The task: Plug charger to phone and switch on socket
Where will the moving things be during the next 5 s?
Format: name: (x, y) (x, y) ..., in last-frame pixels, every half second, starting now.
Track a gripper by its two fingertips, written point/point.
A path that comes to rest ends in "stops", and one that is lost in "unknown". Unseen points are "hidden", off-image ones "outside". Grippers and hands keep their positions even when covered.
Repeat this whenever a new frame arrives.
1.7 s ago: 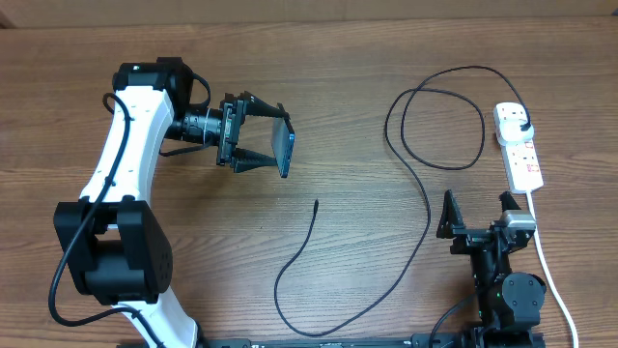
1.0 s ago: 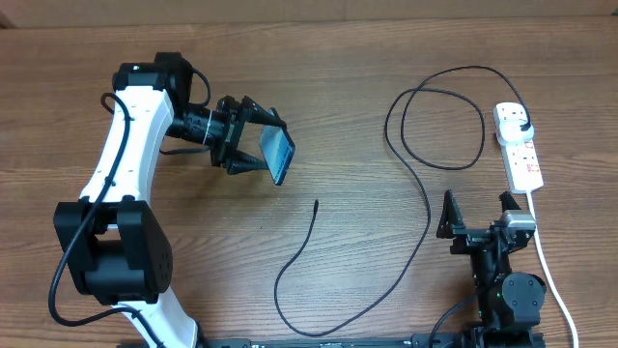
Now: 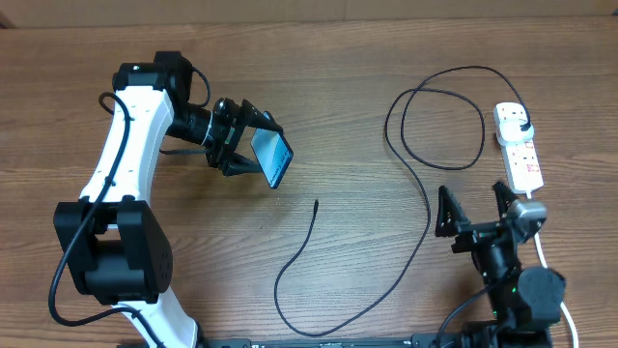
blue Galaxy smartphone: (272, 153) (272, 152) (268, 152) (270, 159) (279, 161) (291, 161) (309, 159) (322, 158) (326, 158) (330, 158) (334, 159)
robot's left gripper: (265, 164)/(280, 130) (265, 164)/(280, 130) (263, 167)/(277, 131) (264, 176)/(279, 142) (274, 175)/(286, 141) (289, 176)/(302, 142) (315, 173)/(329, 139) (321, 174)/(334, 139) (330, 175)/(344, 140) (336, 175)/(351, 141) (336, 175)/(351, 141)
robot's right gripper: (444, 188)/(494, 182) (423, 149)/(468, 144) (384, 119)/(401, 125) (359, 132)/(374, 151) (323, 158)/(352, 172) (316, 166)/(348, 179) (321, 163)/(353, 176) (335, 164)/(349, 169) (336, 164)/(348, 168) (339, 164)/(348, 167) (342, 165)/(346, 166)

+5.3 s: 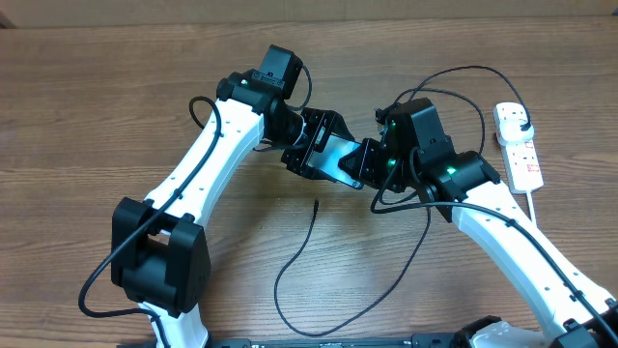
blue Galaxy smartphone: (334, 159) (340, 157) (345, 156) (349, 141) (338, 114) (314, 102) (298, 97) stops
robot's left gripper: (336, 176)/(351, 141) (333, 180)/(352, 137) (319, 171)/(342, 126) (269, 139)/(288, 92) (258, 130)/(275, 79) (263, 118)/(273, 63) (275, 119)/(287, 64) (282, 119)/(295, 65) (283, 119)/(296, 66) (285, 111)/(293, 75) (286, 104)/(291, 82)
robot's right gripper: (343, 165)/(345, 166) (345, 166)/(345, 166) (346, 165)/(347, 165) (366, 150)/(366, 150) (345, 119)/(345, 119) (321, 105)/(321, 105) (307, 102)/(307, 102) (305, 103)/(305, 103) stops

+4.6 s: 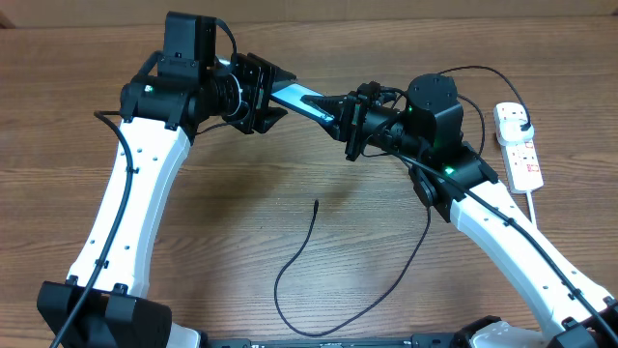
blue Galaxy smartphone: (297, 100) (299, 102) (299, 103) (300, 104) (303, 106) (308, 109) (295, 110) (258, 106) (235, 106) (225, 106) (210, 103)
robot's left gripper: (285, 109)/(292, 77) (286, 102)/(290, 84) (288, 98)/(291, 86) (290, 94)/(291, 88) (290, 94)/(290, 91) (290, 95)/(290, 94) (279, 100)/(279, 98) (236, 92)/(236, 91) (225, 85)/(225, 84) (220, 82)/(220, 81) (206, 80)/(206, 79)
robot's right gripper: (304, 106)/(304, 106) (303, 107)/(303, 107) (303, 108)/(303, 108) (303, 109)/(303, 109) (304, 104)/(303, 112) (306, 85)/(301, 127) (306, 78)/(302, 132) (307, 79)/(308, 126) (304, 91)/(314, 127) (336, 94)/(353, 130) (346, 125)/(380, 155)

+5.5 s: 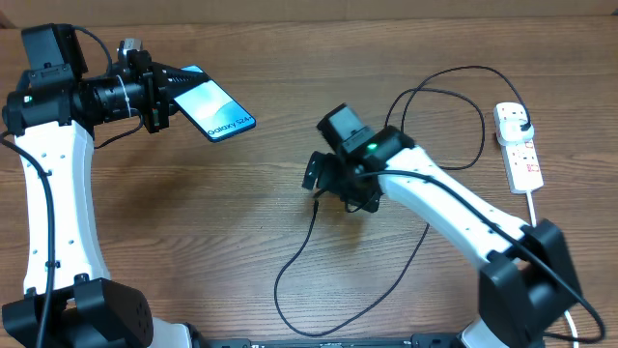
blue Galaxy smartphone: (210, 103) (210, 103) (210, 104) (210, 104) (210, 104) (210, 104) (210, 104) (210, 104) (210, 104) (210, 103) (203, 82)
black charger cable plug: (316, 206) (316, 206) (316, 206) hidden hidden hidden hidden hidden hidden (309, 187) (277, 150)
robot's left gripper: (206, 80)/(206, 79) (206, 80)/(206, 79) (206, 80)/(206, 79) (206, 80)/(206, 79) (206, 80)/(206, 79) (206, 80)/(206, 79) (206, 80)/(206, 79) (206, 80)/(206, 79) (206, 80)/(206, 79) (205, 78)/(205, 77) (198, 53)/(198, 52)
robot's right gripper: (310, 185)/(354, 200) (304, 195)/(347, 208) (295, 204)/(339, 215) (290, 208)/(334, 217) (292, 213)/(335, 222) (294, 215)/(334, 223) (310, 213)/(328, 217) (320, 215)/(321, 215) (320, 214)/(321, 214) (306, 187)/(306, 187) (277, 158)/(277, 158)

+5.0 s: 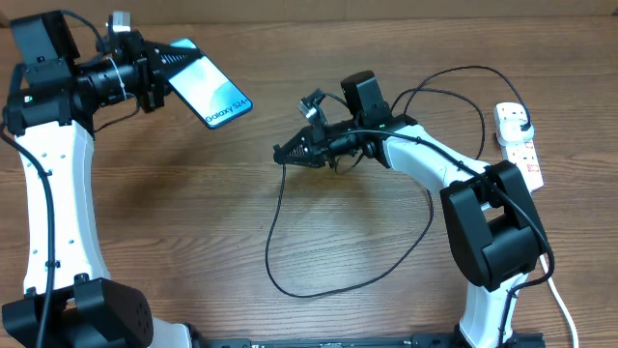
blue Galaxy smartphone: (204, 83) (199, 62) (197, 58) (196, 55) (196, 56) (194, 50) (192, 41) (199, 41) (218, 41) (224, 41) (233, 44)
black charger cable plug: (278, 152) (267, 124) (267, 122) (267, 120) (267, 120) (267, 114) (267, 112) (267, 111) (267, 110) (267, 108) (267, 101)
robot's left gripper: (199, 56)/(199, 55) (193, 31)/(193, 31) (193, 25)/(193, 25) (193, 25)/(193, 24) (194, 25)/(194, 25) (190, 15)/(190, 15) (184, 2)/(184, 2) outside outside (215, 2)/(215, 2) (222, 4)/(222, 3)
robot's right gripper: (278, 160)/(278, 160) (268, 135)/(268, 135) (268, 130)/(268, 130) (269, 130)/(269, 130) (269, 130)/(269, 130) (268, 124)/(268, 124) (270, 123)/(270, 123) (269, 124)/(269, 124) (268, 122)/(268, 122) (268, 121)/(268, 121) (267, 112)/(267, 112)

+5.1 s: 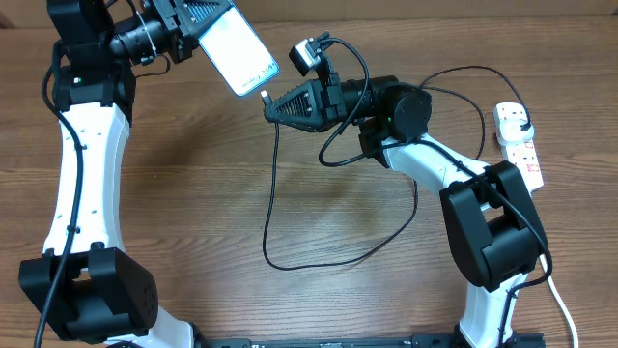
blue Galaxy smartphone: (235, 45) (236, 50) (236, 50) (236, 51) (238, 50) (238, 48) (238, 52) (238, 54) (239, 57) (238, 59) (233, 59)
black charger cable plug: (267, 100) (267, 100) (267, 100) (267, 100) (267, 100) (267, 99) (264, 103) (264, 107) (265, 110) (264, 119) (257, 119)
robot's left gripper: (225, 5)/(225, 5) (230, 10)/(230, 10) (230, 11)/(230, 10) (232, 11)/(232, 10) (234, 9)/(234, 9) (234, 8)/(234, 8) (236, 12)/(236, 11) (241, 15)/(241, 14) (243, 16)/(243, 15) (243, 21)/(243, 20) (235, 20)/(235, 20)
robot's right gripper: (267, 112)/(267, 112) (267, 112)/(267, 112) (267, 112)/(267, 112) (266, 113)/(266, 113) (266, 112)/(266, 112) (266, 111)/(266, 111) (264, 113)/(264, 113) (264, 118)/(264, 118) (265, 119)/(265, 119) (271, 101)/(258, 115) (308, 61)/(298, 87)

